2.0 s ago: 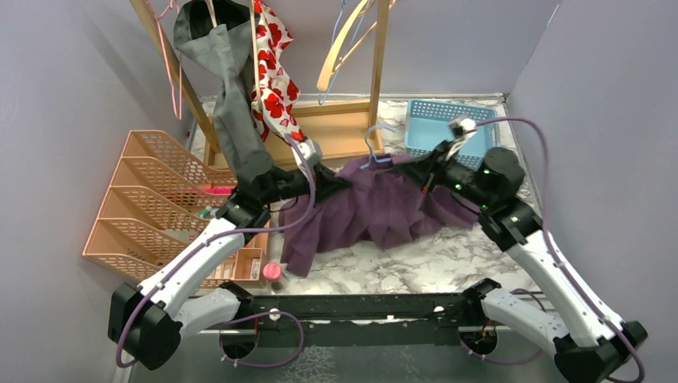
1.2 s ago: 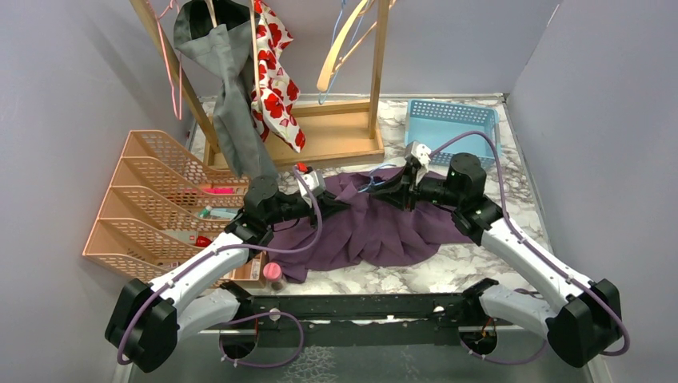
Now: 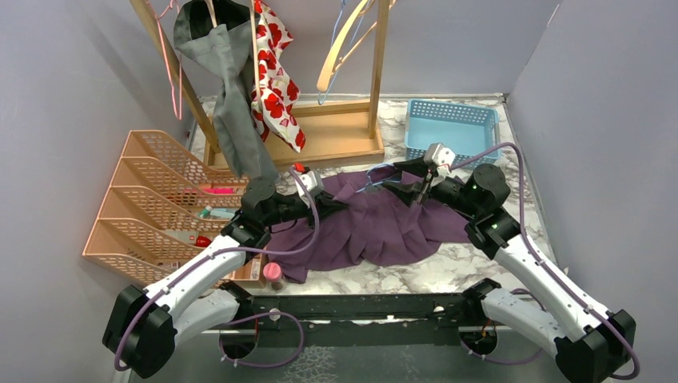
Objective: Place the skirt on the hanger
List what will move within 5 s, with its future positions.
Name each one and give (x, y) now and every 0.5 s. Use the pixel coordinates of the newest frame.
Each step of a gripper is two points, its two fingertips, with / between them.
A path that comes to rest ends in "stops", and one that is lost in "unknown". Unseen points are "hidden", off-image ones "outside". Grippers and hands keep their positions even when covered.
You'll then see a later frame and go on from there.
purple pleated skirt: (366, 223) (364, 223) (365, 223) (367, 223) (369, 219) (374, 200) (375, 188) (371, 194) (369, 198) stops
light blue wire hanger: (369, 194) (369, 195) (369, 192) (370, 188) (374, 178) (383, 160) (392, 142) (384, 145) (378, 147) (375, 150) (371, 153)
robot's left gripper: (347, 203)/(347, 204) (347, 205)/(347, 205) (349, 202)/(349, 202) (346, 199)/(346, 199) (334, 192)/(335, 193) (314, 171)/(323, 181) (308, 130)/(321, 150) (345, 127)/(352, 146) (365, 138)/(369, 153) (357, 141)/(363, 151) (360, 145)/(364, 155)
robot's right gripper: (384, 181)/(393, 164) (389, 182)/(402, 166) (387, 184)/(398, 166) (387, 188)/(387, 188) (400, 170)/(400, 169) (414, 152)/(414, 151) (419, 134)/(419, 133) (411, 133)/(411, 132) (402, 138)/(402, 137) (399, 142)/(399, 141) (395, 147)/(396, 146)

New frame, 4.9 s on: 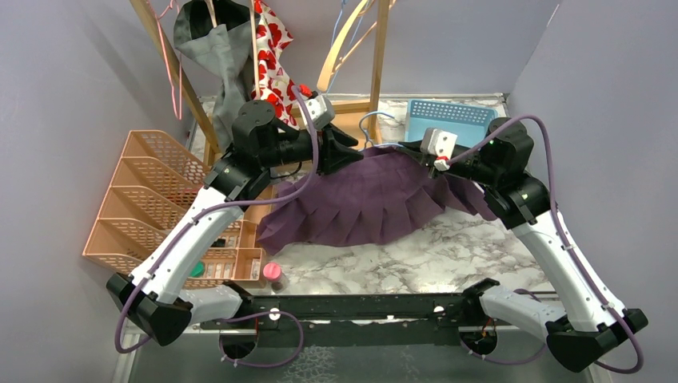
purple pleated skirt: (370, 199) (372, 206) (357, 206) (337, 195) (330, 200) (329, 214) (332, 225) (332, 225) (332, 225) (345, 222) (357, 218)
light blue wire hanger: (372, 152) (369, 158) (339, 163) (306, 150) (297, 125) (293, 134) (295, 153) (296, 126) (298, 129) (294, 133) (290, 137)
robot's left gripper: (359, 143)/(363, 154) (363, 160)/(363, 160) (344, 160)/(344, 160) (302, 148)/(302, 148) (291, 115)/(291, 115) (288, 116)/(288, 116) (291, 150)/(291, 150) (289, 114)/(289, 114) (293, 119)/(293, 119) (286, 115)/(286, 115) (281, 119)/(281, 119)
robot's right gripper: (396, 146)/(396, 145) (393, 151)/(394, 150) (390, 161)/(398, 138) (395, 170)/(403, 146) (398, 176)/(407, 153) (390, 179)/(400, 159) (379, 180)/(392, 176) (379, 175)/(391, 173) (353, 210)/(368, 208) (361, 232)/(380, 231) (400, 214)/(400, 214)

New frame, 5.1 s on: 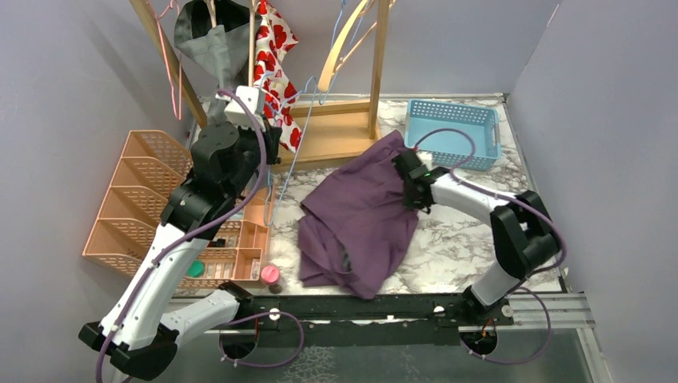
purple pleated skirt: (360, 217) (389, 218) (389, 218) (389, 218) (389, 218) (389, 218) (389, 218) (390, 218) (401, 213) (411, 212) (406, 206)
light blue wire hanger: (289, 138) (295, 194) (298, 209) (309, 215) (320, 221) (328, 225) (328, 225) (329, 226) (308, 225) stops
robot's left gripper: (280, 128)/(280, 128) (292, 179)/(292, 179) (291, 196)/(291, 196) (295, 196)/(295, 196) (283, 212)/(288, 211) (307, 202)/(314, 202) (318, 212)/(335, 215) (320, 216)/(330, 217) (289, 216)/(299, 216) (302, 197)/(317, 197) (341, 222)/(359, 231)
robot's right gripper: (413, 205)/(413, 205) (401, 165)/(417, 166) (360, 238)/(377, 231) (381, 246)/(395, 242) (380, 242)/(396, 239) (402, 246)/(421, 249) (410, 261)/(434, 264) (432, 262)/(432, 262) (446, 195)/(447, 195) (428, 173)/(428, 173) (421, 173)/(422, 173)

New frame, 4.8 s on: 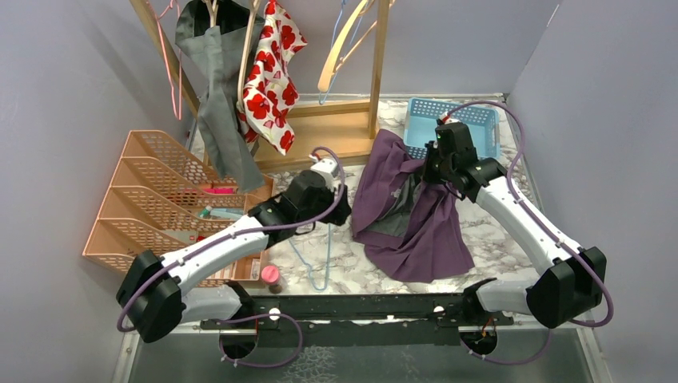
purple pleated skirt: (410, 212) (400, 198) (390, 185) (380, 171) (397, 185) (396, 201) (392, 214) (395, 213) (398, 213) stops
robot's left gripper: (331, 204)/(350, 210) (345, 230)/(361, 239) (354, 215)/(355, 215) (342, 135)/(343, 135) (357, 163)/(357, 163) (364, 174)/(364, 174) (343, 210)/(355, 212) (302, 184)/(322, 188) (259, 139)/(283, 142) (258, 145)/(283, 148) (252, 147)/(277, 150)
robot's right gripper: (422, 173)/(423, 173) (420, 174)/(421, 174) (424, 175)/(424, 175) (451, 119)/(452, 119) (464, 140)/(465, 140) (467, 151)/(468, 151) (435, 195)/(450, 197) (386, 189)/(403, 186) (291, 246)/(306, 238) (284, 246)/(289, 243) (288, 238)/(288, 238)

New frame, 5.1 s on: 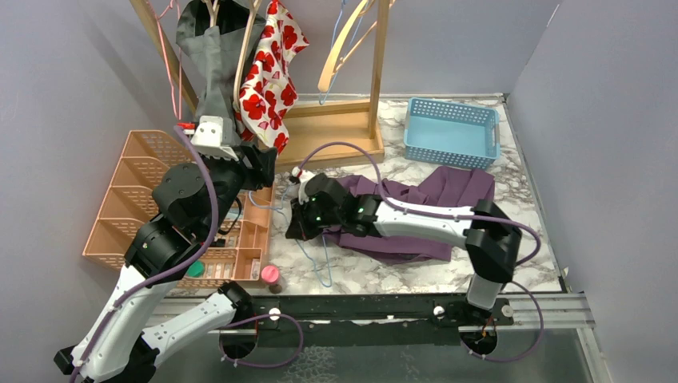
light blue wire hanger: (301, 221) (316, 220) (345, 237) (356, 244) (365, 256) (360, 249) (365, 230) (375, 215) (395, 208) (415, 201) (420, 200)
robot's left gripper: (250, 145)/(275, 148) (238, 137)/(264, 139) (243, 151)/(274, 158) (308, 185)/(321, 215) (335, 230)/(334, 240) (334, 232)/(334, 232) (337, 223)/(337, 223) (327, 196)/(336, 214) (329, 233)/(342, 241) (334, 246)/(346, 252) (344, 234)/(346, 235)
robot's right gripper: (288, 235)/(288, 235) (306, 235)/(306, 235) (347, 259)/(347, 259) (364, 268)/(364, 268) (369, 272)/(369, 272) (362, 243)/(364, 227) (345, 215)/(346, 211) (360, 187)/(360, 187) (393, 175)/(393, 175) (398, 174)/(398, 173) (403, 172)/(403, 172)

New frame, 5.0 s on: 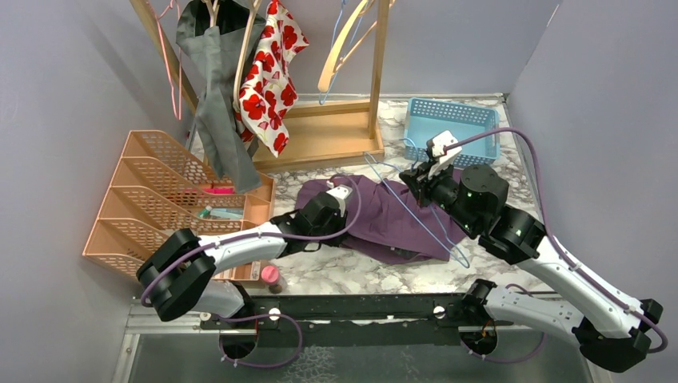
purple pleated skirt: (396, 213) (392, 207) (391, 207) (390, 207) (379, 205) (361, 203) (349, 205) (340, 208) (337, 209) (338, 213) (337, 217)
light blue wire hanger: (420, 200) (424, 216) (425, 227) (406, 225) (392, 222) (382, 218) (384, 217) (374, 222) (371, 222) (374, 223) (375, 226)
robot's left gripper: (344, 234)/(346, 235) (348, 196)/(348, 196) (350, 199)/(350, 199) (351, 203)/(351, 203) (354, 205)/(354, 205) (358, 200)/(359, 200) (346, 174)/(346, 174) (358, 189)/(360, 190) (346, 181)/(353, 195) (347, 200)/(347, 219) (347, 216)/(347, 217)
robot's right gripper: (403, 172)/(403, 172) (406, 194)/(406, 194) (403, 218)/(403, 217) (390, 206)/(390, 206) (358, 206)/(358, 206) (365, 201)/(365, 201) (375, 203)/(375, 202) (356, 204)/(356, 204) (362, 204)/(362, 204) (362, 207)/(362, 207) (361, 211)/(361, 210)

